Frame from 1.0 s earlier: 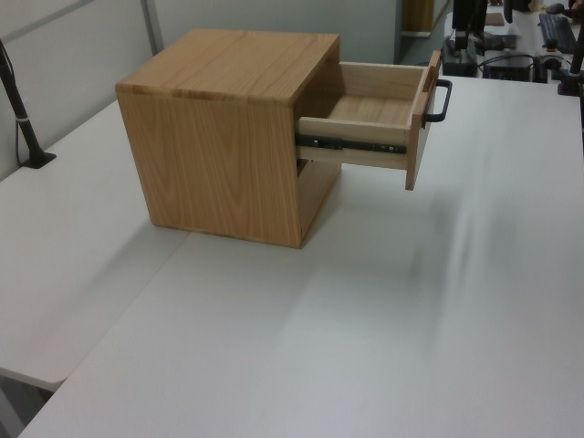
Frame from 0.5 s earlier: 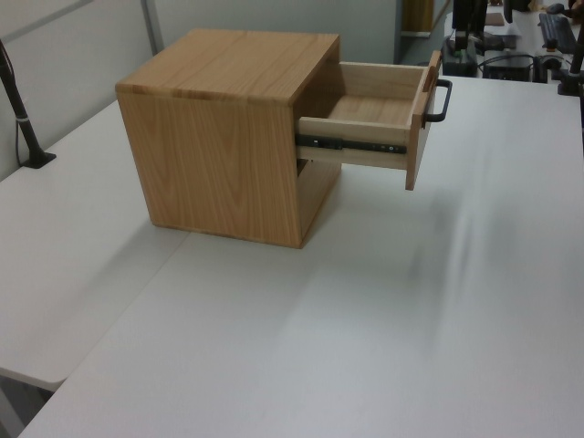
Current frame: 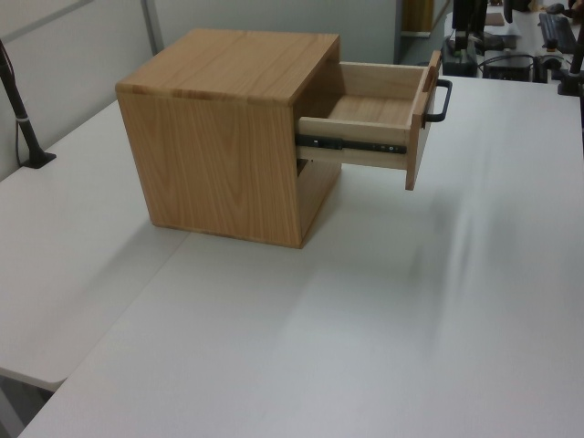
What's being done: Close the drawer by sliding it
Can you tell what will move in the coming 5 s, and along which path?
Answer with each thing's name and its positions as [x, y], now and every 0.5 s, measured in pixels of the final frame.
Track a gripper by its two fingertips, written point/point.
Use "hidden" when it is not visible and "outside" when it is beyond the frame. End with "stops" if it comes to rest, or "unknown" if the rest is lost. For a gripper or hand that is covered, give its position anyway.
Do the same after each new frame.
wooden drawer with black handle: [369, 115] [369, 115] [369, 115] [369, 115] [369, 115] [369, 115] [364, 115] [349, 114] [302, 110] [272, 108] [264, 107]
gripper: [470, 32]/[461, 49] [470, 32]/[461, 49] [470, 32]/[461, 49] [470, 31]/[461, 48] [469, 36]/[461, 53] [469, 69]/[469, 75] [480, 101]/[480, 101] [432, 124]/[432, 124] [380, 119]/[380, 119] [345, 114]/[345, 114] [333, 112]/[333, 112]

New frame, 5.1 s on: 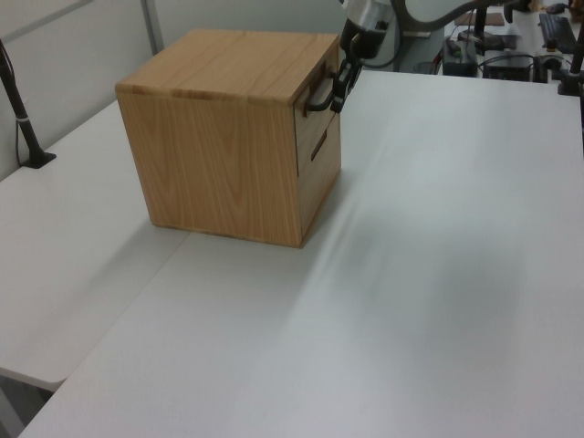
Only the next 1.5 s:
gripper: [334, 110]/[334, 110] [398, 88]/[397, 89] [433, 62]/[423, 75] unknown

